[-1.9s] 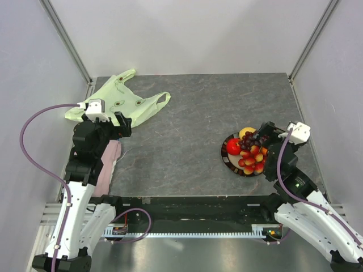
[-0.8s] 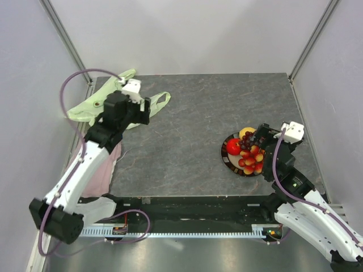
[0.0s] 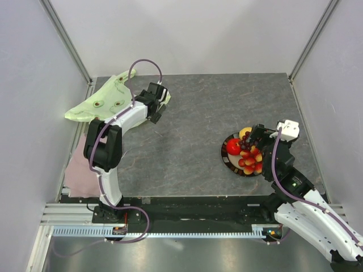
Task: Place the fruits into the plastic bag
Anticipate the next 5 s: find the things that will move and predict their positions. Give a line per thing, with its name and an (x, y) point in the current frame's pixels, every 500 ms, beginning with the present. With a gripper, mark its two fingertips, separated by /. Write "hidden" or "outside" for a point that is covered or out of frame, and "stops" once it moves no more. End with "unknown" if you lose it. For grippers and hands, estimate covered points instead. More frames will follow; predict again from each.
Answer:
light green plastic bag: (117, 103) (117, 103) (118, 103) (120, 103) (141, 105) (164, 120) (166, 135) (167, 137) (169, 139) (180, 144) (185, 145)
robot's left gripper: (137, 110)/(151, 118) (135, 109)/(149, 117) (135, 112)/(148, 119) (143, 118)/(143, 118) (156, 115)/(156, 115) (170, 141)/(170, 141) (166, 158)/(166, 158) (167, 161)/(167, 161) (169, 161)/(169, 161) (174, 161)/(174, 162) (175, 146)/(184, 158)
robot's right gripper: (254, 125)/(275, 131) (250, 126)/(271, 131) (250, 127)/(271, 131) (249, 127)/(271, 131) (252, 124)/(274, 129) (236, 122)/(256, 125) (199, 135)/(213, 138) (186, 145)/(200, 151) (182, 145)/(193, 153) (190, 145)/(192, 147) (192, 133)/(192, 133)

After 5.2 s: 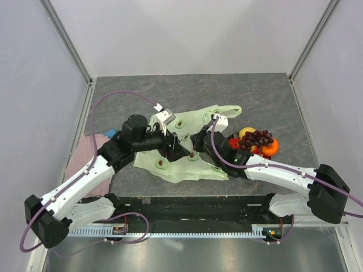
light green plastic bag: (184, 145) (190, 146) (190, 145) (187, 143) (186, 142) (184, 142) (177, 146) (174, 149) (175, 149) (177, 144) (181, 137)
robot's left gripper: (181, 142)/(190, 152) (184, 150)/(193, 157) (187, 162)/(198, 169) (191, 166)/(201, 172) (198, 166)/(200, 167) (196, 168)/(196, 168) (188, 170)/(189, 170) (195, 148)/(208, 156) (191, 146)/(204, 155) (193, 150)/(193, 150) (188, 128)/(188, 128)
robot's right gripper: (192, 136)/(192, 136) (195, 138)/(195, 138) (196, 138)/(196, 138) (196, 138)/(196, 138) (197, 138)/(197, 138) (197, 140)/(203, 142) (203, 142)/(215, 146) (218, 131)/(231, 136) (231, 135)/(244, 140) (230, 136)/(244, 142) (211, 139)/(224, 140)

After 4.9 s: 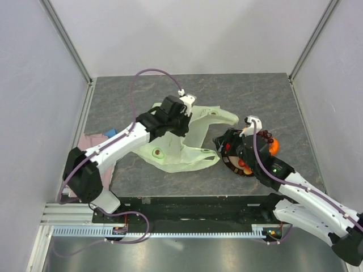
light green plastic bag: (181, 138) (179, 134) (181, 131) (181, 118) (178, 123) (167, 126) stops
robot's left gripper: (188, 130)/(188, 130) (186, 126)/(186, 126) (181, 121)/(181, 121) (152, 95)/(152, 95) (161, 109)/(161, 109) stops
robot's right gripper: (214, 139)/(227, 140) (198, 137)/(211, 137) (199, 138)/(200, 138) (220, 131)/(220, 131) (211, 124)/(217, 125) (203, 126)/(216, 128) (211, 129)/(224, 129) (247, 115)/(264, 121) (265, 131)/(275, 137) (260, 137)/(266, 141) (259, 139)/(265, 143)

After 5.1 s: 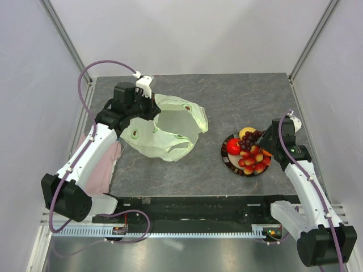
dark purple grape bunch: (255, 140) (255, 140) (255, 139) (253, 137) (251, 132) (254, 126) (243, 118) (215, 117) (191, 121) (181, 127) (180, 122)
robot's left gripper: (160, 110)/(160, 110) (160, 110)/(160, 110) (160, 110)/(160, 110) (160, 110)/(160, 110) (160, 110)/(160, 110) (160, 110)/(160, 110) (161, 111)/(161, 111) (163, 112)/(163, 112) (164, 112)/(164, 112) (164, 112)/(164, 112) (168, 112)/(168, 112)
robot's right gripper: (259, 140)/(264, 144) (260, 139)/(263, 142) (261, 141)/(261, 141) (261, 136)/(261, 136) (260, 126)/(260, 126) (263, 119)/(263, 119) (252, 107)/(252, 107) (222, 103)/(222, 103) (189, 117)/(189, 117) (178, 129)/(178, 129) (178, 116)/(178, 116)

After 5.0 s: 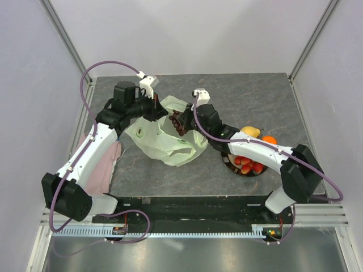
dark purple grape bunch: (180, 122) (174, 125) (172, 128) (168, 131) stops
robot's right gripper: (178, 117)/(178, 117) (176, 124)/(176, 124) (169, 121)/(183, 120) (171, 123)/(183, 118) (227, 114)/(242, 119) (263, 137)/(277, 145) (260, 138)/(271, 145) (257, 138)/(264, 142) (258, 138)/(260, 140) stops

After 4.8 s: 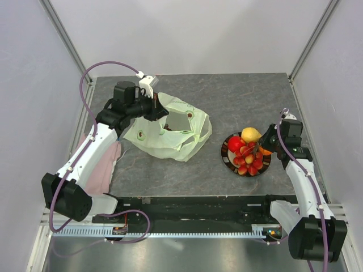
dark purple grape bunch: (167, 131) (167, 131) (167, 131) (167, 131) (168, 132) (169, 133) (171, 134) (173, 138) hidden hidden (170, 139)
red lychee bunch: (248, 159) (248, 154) (244, 131) (214, 126) (200, 129) (192, 132) (185, 135) (179, 124) (174, 133) (172, 135) (166, 136)
orange: (266, 147) (262, 149) (260, 150) stops
robot's right gripper: (258, 141)/(259, 141) (256, 136)/(257, 136) (257, 112)/(258, 112) (224, 104)/(224, 104) (197, 99)/(198, 99) (182, 121)/(182, 121) (186, 119)/(187, 119) (184, 108)/(185, 108) (168, 116)/(168, 116) (160, 117)/(173, 115) (170, 126)/(183, 122)

